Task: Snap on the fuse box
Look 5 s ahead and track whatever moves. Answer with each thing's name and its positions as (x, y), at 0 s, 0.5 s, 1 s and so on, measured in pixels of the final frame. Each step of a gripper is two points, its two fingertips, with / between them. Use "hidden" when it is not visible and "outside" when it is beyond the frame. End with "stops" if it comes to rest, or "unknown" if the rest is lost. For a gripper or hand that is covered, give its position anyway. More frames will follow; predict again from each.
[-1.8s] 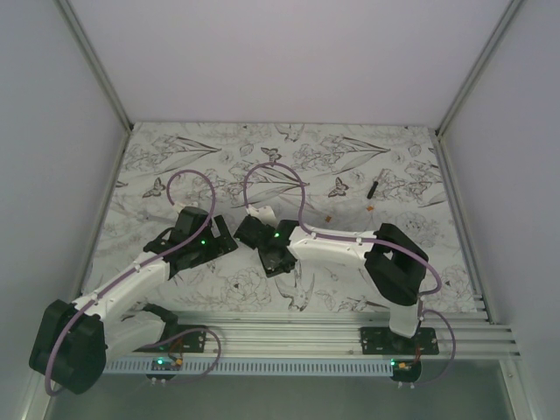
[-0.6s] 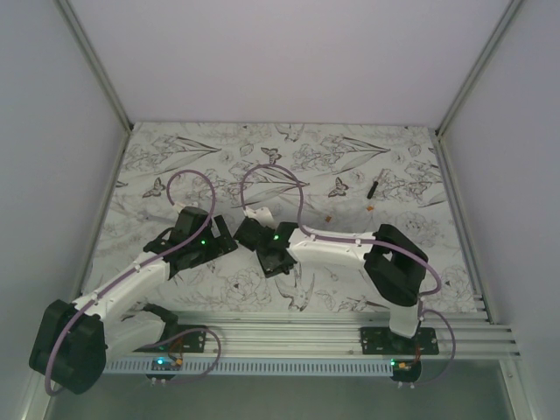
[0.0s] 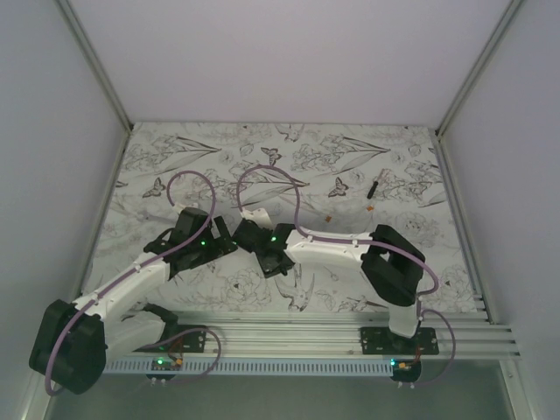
black fuse box: (274, 259) (274, 259) (274, 259) (274, 259) (279, 260) (285, 262) (292, 264) stops
robot's right gripper: (273, 261)/(274, 261) (274, 262)/(275, 262) (276, 262)/(276, 262) (276, 263)/(276, 263) (276, 263)/(276, 263) (277, 263)/(277, 263) (295, 269)/(299, 267) (294, 270)/(301, 267) (297, 270)/(300, 269) (297, 270)/(297, 270) (297, 272)/(297, 272)

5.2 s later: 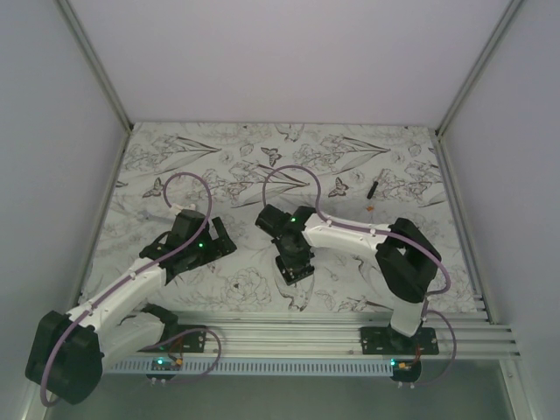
robot's right gripper: (297, 272)/(297, 272) (297, 273)/(297, 273) (296, 271)/(297, 271) (290, 273)/(298, 270) (290, 270)/(295, 269) (291, 270)/(291, 270) (287, 271)/(287, 271) (287, 271)/(287, 271) (286, 270)/(289, 269) stops

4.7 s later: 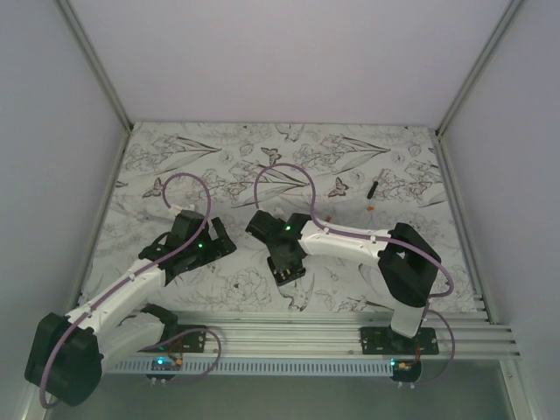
small orange fuse: (328, 218) (328, 218) (328, 218) (328, 218) hidden hidden hidden (327, 220) hidden (314, 242) hidden
robot's left gripper: (208, 258)/(234, 246) (208, 258)/(234, 246) (208, 258)/(234, 246) (208, 258)/(234, 246) (208, 259)/(234, 246) (208, 261)/(234, 249) (208, 264)/(234, 252) (208, 264)/(234, 252) (208, 264)/(234, 252) (217, 261)/(242, 248) (222, 259)/(247, 246)
robot's right gripper: (284, 268)/(288, 266) (286, 268)/(286, 268) (287, 270)/(287, 270) (286, 269)/(286, 269) (276, 265)/(287, 261) (315, 231)/(330, 230) (325, 217)/(333, 217) (325, 216)/(329, 217) (324, 231)/(326, 231) (317, 235)/(317, 235) (311, 238)/(320, 235)

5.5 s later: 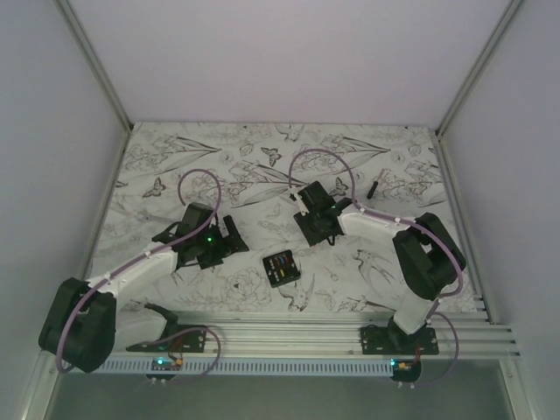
robot's left gripper: (222, 261)/(247, 248) (223, 260)/(248, 248) (224, 261)/(248, 248) (224, 260)/(249, 247) (226, 259)/(250, 246) (237, 251)/(257, 239) (260, 235)/(268, 228) (267, 232)/(272, 228) (272, 232)/(273, 230) (272, 229)/(272, 229) (256, 212)/(256, 212)
robot's right gripper: (309, 241)/(318, 236) (308, 245)/(316, 240) (310, 246)/(317, 243) (309, 245)/(317, 242) (311, 244)/(315, 242) (305, 240)/(309, 237) (282, 234)/(286, 231) (274, 237)/(277, 233) (273, 236)/(276, 232) (272, 235)/(276, 229) (277, 220)/(285, 215)

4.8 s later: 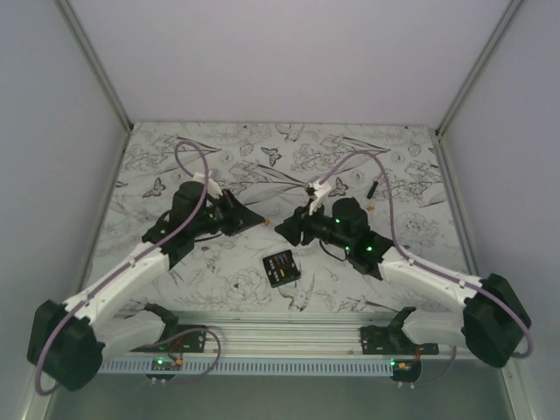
small orange fuse: (267, 222) (261, 212) (258, 207) (257, 204) (256, 202) (255, 203) (253, 205) (250, 206) (249, 205) (252, 212) (269, 220)
robot's left gripper: (263, 219)/(264, 218) (252, 207)/(252, 206) (255, 204)/(255, 204) (254, 202)/(254, 202) (252, 199)/(252, 199) (251, 198)/(251, 198) (250, 203)/(250, 203) (246, 205)/(247, 204) (245, 204)/(246, 204) (244, 219)/(247, 217) (231, 241)/(247, 240)
robot's right gripper: (275, 228)/(284, 221) (267, 216)/(273, 212) (262, 209)/(265, 206) (261, 205)/(262, 204) (258, 202)/(259, 201) (255, 203)/(255, 201) (254, 204)/(254, 202) (254, 203)/(254, 202) (251, 205)/(251, 204) (255, 211)/(255, 211) (276, 224)/(276, 224)

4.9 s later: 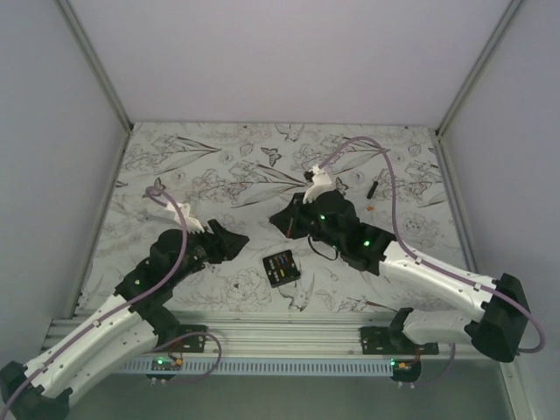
robot's left gripper: (234, 238)/(247, 236) (215, 249)/(243, 247) (207, 250)/(235, 246) (206, 251)/(234, 246) stops
robot's right gripper: (272, 218)/(272, 218) (287, 246)/(287, 246) (287, 266)/(287, 266) stops

